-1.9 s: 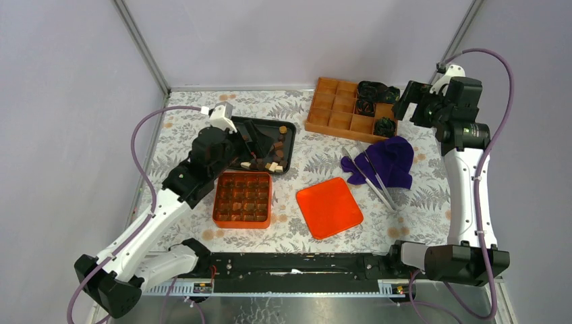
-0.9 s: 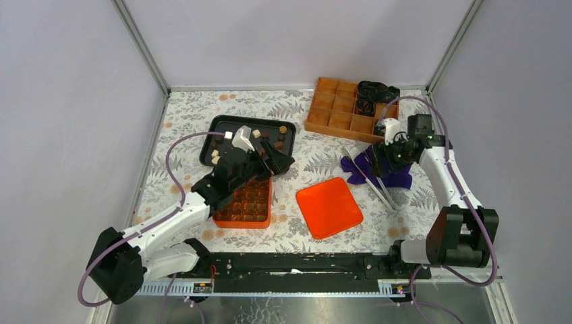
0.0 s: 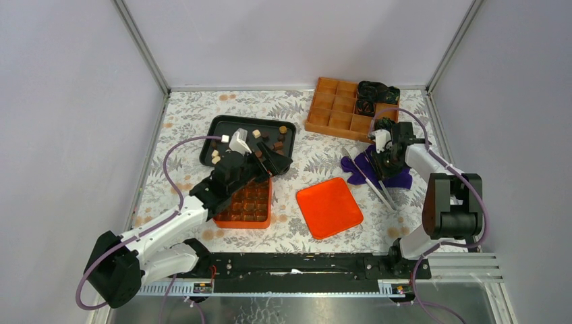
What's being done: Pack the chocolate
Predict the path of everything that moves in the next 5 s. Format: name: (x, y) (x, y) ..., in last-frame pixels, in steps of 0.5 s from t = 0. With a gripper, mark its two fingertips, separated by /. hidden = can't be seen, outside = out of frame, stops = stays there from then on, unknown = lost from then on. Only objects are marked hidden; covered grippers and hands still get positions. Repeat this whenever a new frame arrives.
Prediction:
metal tongs with white handle: (372, 178) (373, 178) (373, 178) (372, 180) (372, 180) (377, 176) (378, 172) (378, 171) (378, 171) (378, 171) (376, 160)
robot's left gripper: (276, 167)/(291, 159) (279, 166)/(291, 158) (285, 158)/(293, 152) (285, 157)/(293, 151) (287, 157)/(294, 151) stops
robot's right gripper: (377, 179)/(382, 177) (379, 180)/(380, 180) (381, 181)/(383, 180) (381, 191)/(384, 190) (383, 193)/(384, 192) (389, 188)/(390, 188) (389, 184)/(391, 183) (387, 178)/(392, 176) (380, 165)/(384, 163) stops

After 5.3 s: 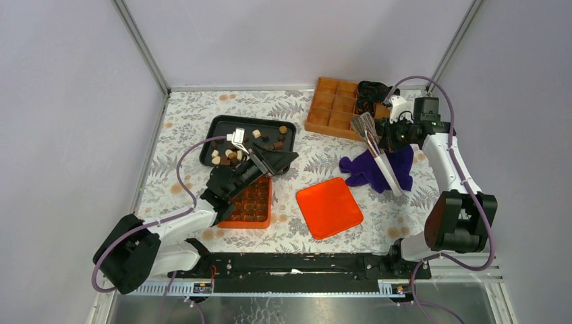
metal tongs with white handle: (375, 152) (360, 140) (351, 138) (348, 140) (345, 142) (343, 147) (337, 152) (322, 146) (314, 135) (313, 128) (309, 124)
robot's left gripper: (294, 154)/(297, 151) (312, 136)/(314, 135) (340, 131)/(341, 131) (346, 129)/(349, 129) (339, 130)/(346, 129) (346, 129)/(346, 129) (340, 139)/(340, 139) (309, 126)/(309, 126) (307, 120)/(307, 120) (306, 113)/(306, 113) (296, 109)/(296, 109)
robot's right gripper: (379, 145)/(379, 145) (359, 133)/(359, 133) (344, 136)/(344, 136) (345, 136)/(345, 136) (343, 137)/(343, 137) (342, 141)/(342, 141) (338, 150)/(338, 150) (346, 147)/(351, 135) (334, 169)/(335, 152) (316, 153)/(316, 144) (314, 146)/(313, 141)

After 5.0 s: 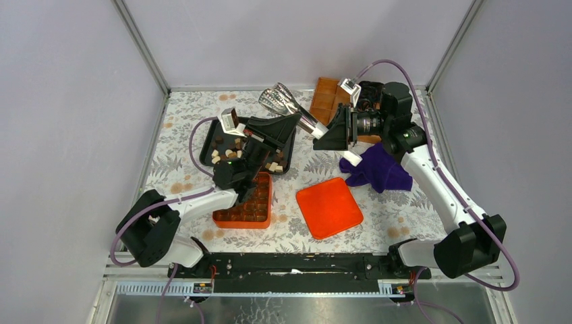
metal tongs with white handle: (308, 124) (307, 124) (307, 124) (307, 125) (309, 125) (321, 130) (317, 140) (314, 148) (313, 150) stops
robot's left gripper: (296, 109)/(296, 109) (296, 110)/(296, 110) (294, 110)/(294, 110) (294, 110)/(294, 111) (283, 117)/(283, 121) (267, 137)/(275, 136) (237, 167)/(252, 164) (233, 175)/(247, 171) stops
robot's right gripper: (314, 146)/(313, 141) (313, 148)/(313, 143) (312, 147)/(313, 143) (312, 146)/(313, 143) (314, 145)/(314, 143) (324, 146)/(329, 141) (324, 160)/(329, 153) (322, 159)/(326, 153) (320, 162)/(324, 156) stops

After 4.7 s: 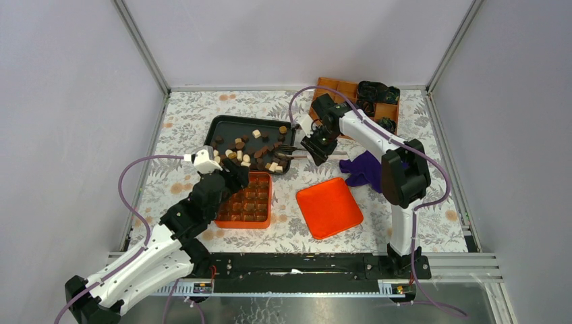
metal tongs with white handle: (311, 153) (311, 155) (309, 150) (309, 151) (311, 153) (311, 153) (312, 155) (313, 156) (310, 154) (311, 148) (315, 142)
round brown chocolate: (279, 154) (279, 154) (280, 153) (280, 153) (281, 153) (282, 153) (280, 154) (286, 137) (288, 131) stops
robot's left gripper: (233, 172)/(247, 167) (233, 172)/(247, 167) (232, 171)/(246, 167) (232, 171)/(246, 166) (232, 172)/(247, 167) (232, 171)/(246, 166) (232, 171)/(246, 166) (233, 171)/(247, 166) (233, 171)/(248, 166) (235, 170)/(249, 165) (251, 171)/(264, 164)
robot's right gripper: (317, 165)/(322, 158) (318, 165)/(322, 159) (317, 162)/(320, 157) (318, 162)/(321, 157) (318, 164)/(323, 158) (318, 163)/(322, 158) (318, 166)/(323, 159) (320, 164)/(320, 163) (316, 164)/(319, 161) (317, 159)/(319, 156) (316, 152)/(319, 150)

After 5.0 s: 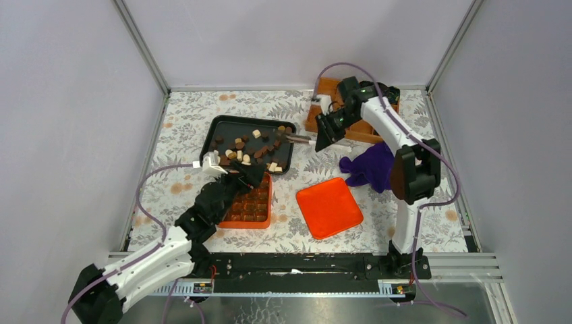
metal tongs with white handle: (316, 141) (307, 122) (302, 127) (298, 136) (297, 137) (297, 137) (300, 134) (307, 130) (309, 129) (311, 131) (311, 136)
robot's left gripper: (252, 171)/(265, 164) (284, 132)/(288, 121) (292, 119)/(295, 107) (292, 121)/(293, 117) (291, 126)/(292, 122) (291, 127)/(291, 123) (288, 134)/(289, 115) (264, 139)/(270, 125) (243, 150)/(252, 139) (239, 154)/(251, 143) (242, 163)/(253, 154)
robot's right gripper: (317, 150)/(319, 149) (311, 134)/(313, 133) (305, 143)/(306, 142) (302, 148)/(305, 143) (299, 148)/(304, 139) (298, 148)/(300, 143) (303, 143)/(305, 140) (310, 138)/(313, 136) (310, 138)/(313, 136) (312, 139)/(316, 137) (312, 145)/(316, 142)

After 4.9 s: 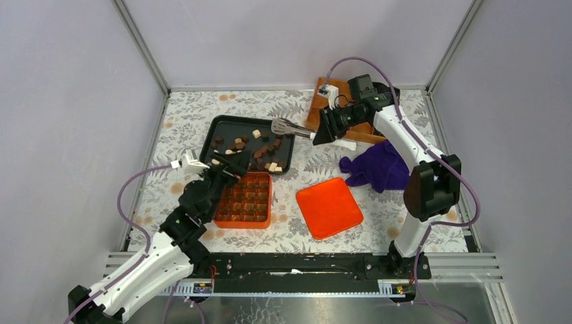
metal tongs with white handle: (313, 135) (300, 142) (296, 145) (292, 147) (292, 147) (292, 148) (293, 145) (302, 140) (310, 135) stops
robot's left gripper: (238, 160)/(251, 151) (268, 153)/(274, 143) (283, 135)/(284, 122) (284, 136)/(285, 131) (284, 138)/(285, 133) (283, 139)/(284, 134) (284, 141)/(284, 132) (271, 145)/(273, 128) (235, 156)/(247, 141) (223, 158)/(244, 147) (208, 162)/(231, 153)
robot's right gripper: (313, 143)/(317, 140) (304, 152)/(307, 147) (299, 155)/(301, 149) (297, 157)/(299, 149) (296, 161)/(299, 147) (293, 161)/(298, 148) (295, 157)/(298, 151) (307, 146)/(311, 141) (313, 144)/(317, 138) stops

